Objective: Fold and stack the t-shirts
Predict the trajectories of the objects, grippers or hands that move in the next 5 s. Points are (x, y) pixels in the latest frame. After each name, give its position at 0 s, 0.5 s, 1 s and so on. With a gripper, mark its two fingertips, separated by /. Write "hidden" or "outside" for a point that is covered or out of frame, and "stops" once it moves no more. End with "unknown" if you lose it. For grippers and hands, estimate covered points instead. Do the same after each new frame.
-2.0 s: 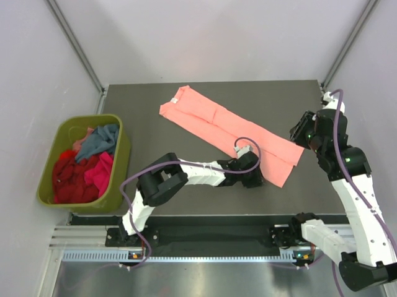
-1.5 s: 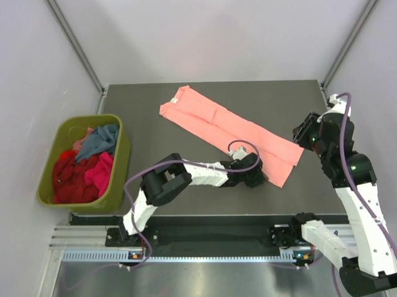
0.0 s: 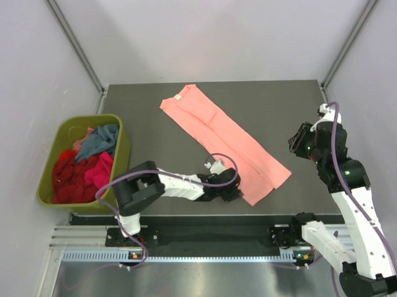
salmon pink t-shirt: (225, 144) (213, 150) (208, 154) stops
robot's left gripper: (242, 195)/(242, 195) (208, 201)/(208, 201) (193, 205)/(193, 205) (182, 167)/(188, 165) (176, 127)/(181, 125) (178, 121)/(178, 121) (173, 110)/(173, 110) (170, 112)/(175, 110) (168, 114)/(173, 113) (167, 116)/(173, 114) (172, 120)/(173, 120)
robot's right gripper: (291, 140)/(298, 142) (279, 152)/(285, 153) (262, 172)/(267, 173) (256, 172)/(262, 173) (253, 168)/(259, 169) (252, 166)/(257, 167) (244, 176)/(250, 177) (244, 188)/(249, 188) (245, 196)/(250, 197) (247, 200)/(251, 200) (249, 203)/(249, 203)

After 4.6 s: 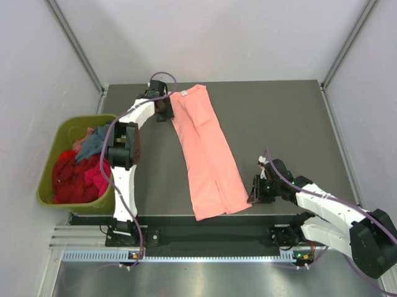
salmon pink t-shirt: (207, 154) (205, 154) (203, 153) (203, 153) (203, 153) (203, 153) (203, 153) (201, 154) (200, 157) stops
robot's left gripper: (166, 120)/(173, 119) (173, 118)/(173, 118) (169, 116)/(173, 115) (173, 164)/(178, 163) (186, 207)/(192, 207) (182, 216)/(188, 214) (183, 215)/(189, 213) (186, 213)/(186, 213) (179, 216)/(179, 216) (180, 222)/(180, 222) (182, 223)/(182, 223)
robot's right gripper: (248, 201)/(251, 201) (248, 203)/(248, 203) (240, 206)/(240, 206) (240, 206)/(240, 206) (240, 206)/(240, 206) (240, 206)/(240, 206) (239, 206)/(239, 206) (236, 208)/(236, 208) (231, 212)/(231, 212) stops

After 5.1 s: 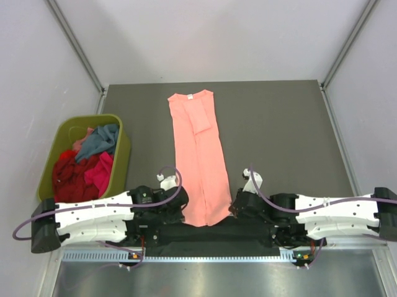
salmon pink t-shirt: (199, 160) (197, 148) (196, 137) (196, 133) stops
robot's left gripper: (183, 220)/(183, 220) (184, 186)/(184, 186) (179, 146)/(179, 146) (177, 137)/(177, 137) (176, 134)/(176, 134) (170, 125)/(175, 123) (169, 158)/(174, 156) (173, 166)/(178, 164) (172, 168)/(178, 165) (171, 172)/(176, 171) (173, 177)/(177, 176)
robot's right gripper: (230, 208)/(230, 208) (225, 177)/(225, 177) (211, 142)/(211, 142) (214, 129)/(214, 129) (213, 125)/(213, 125) (214, 118)/(216, 118) (223, 151)/(228, 150) (221, 158)/(225, 157) (221, 161)/(223, 161) (223, 162)/(223, 162) (225, 164)/(225, 164)

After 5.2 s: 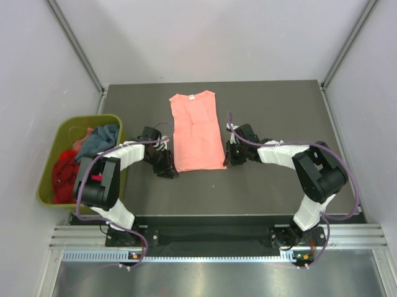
salmon pink t-shirt: (197, 132) (197, 132) (199, 135) (204, 140) stops
robot's left gripper: (174, 177)/(178, 175) (178, 174)/(178, 174) (175, 175)/(175, 175) (170, 178)/(173, 178) (186, 145)/(189, 145) (188, 141)/(191, 141) (182, 129)/(186, 128) (176, 165)/(181, 164) (174, 174)/(181, 172) (177, 179)/(183, 176) (178, 184)/(183, 182)
robot's right gripper: (225, 164)/(225, 164) (224, 164)/(224, 164) (227, 167)/(227, 167) (232, 174)/(232, 174) (228, 158)/(229, 158) (226, 142)/(227, 142) (231, 142)/(234, 142) (234, 167)/(242, 169) (227, 175)/(236, 178) (230, 176)/(238, 180) (232, 177)/(235, 178)

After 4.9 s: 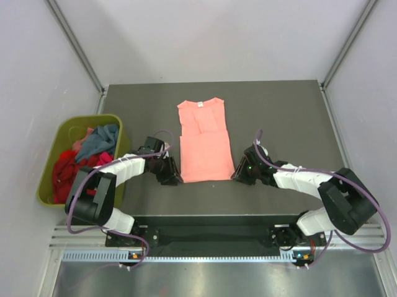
salmon pink t-shirt: (205, 142) (206, 143) (210, 147) (214, 152) (215, 153) (215, 154) (216, 152) (217, 146) (216, 138) (213, 134) (213, 135)
robot's left gripper: (178, 183)/(183, 181) (182, 182)/(182, 182) (183, 184)/(184, 183) (191, 193)/(196, 192) (192, 195)/(196, 193) (195, 197)/(195, 197) (195, 194)/(195, 194) (193, 159)/(193, 159) (186, 124)/(186, 124) (186, 119)/(186, 119) (179, 119)/(181, 118)
robot's right gripper: (232, 177)/(236, 179) (236, 178)/(236, 178) (245, 178)/(245, 178) (248, 190)/(248, 190) (248, 191)/(248, 191) (249, 191)/(249, 191) (252, 187)/(252, 187) (254, 153)/(254, 153) (240, 117)/(240, 117) (228, 109)/(228, 109) (233, 109)/(238, 109)

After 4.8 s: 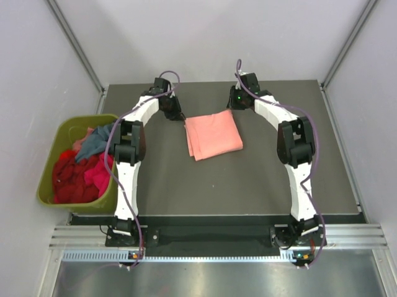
robot's left gripper: (183, 119)/(185, 119) (183, 136)/(187, 135) (196, 137)/(199, 136) (192, 122)/(195, 121) (188, 143)/(191, 142) (195, 157)/(199, 156) (197, 157)/(197, 157) (190, 157)/(190, 157) (186, 158)/(190, 158) (189, 162)/(194, 161) (192, 161)/(196, 160)
robot's right gripper: (228, 107)/(231, 107) (235, 118)/(241, 118) (227, 116)/(229, 116) (226, 112)/(229, 113) (235, 116)/(241, 117) (238, 140)/(244, 141) (237, 146)/(240, 146) (239, 148)/(239, 148) stops

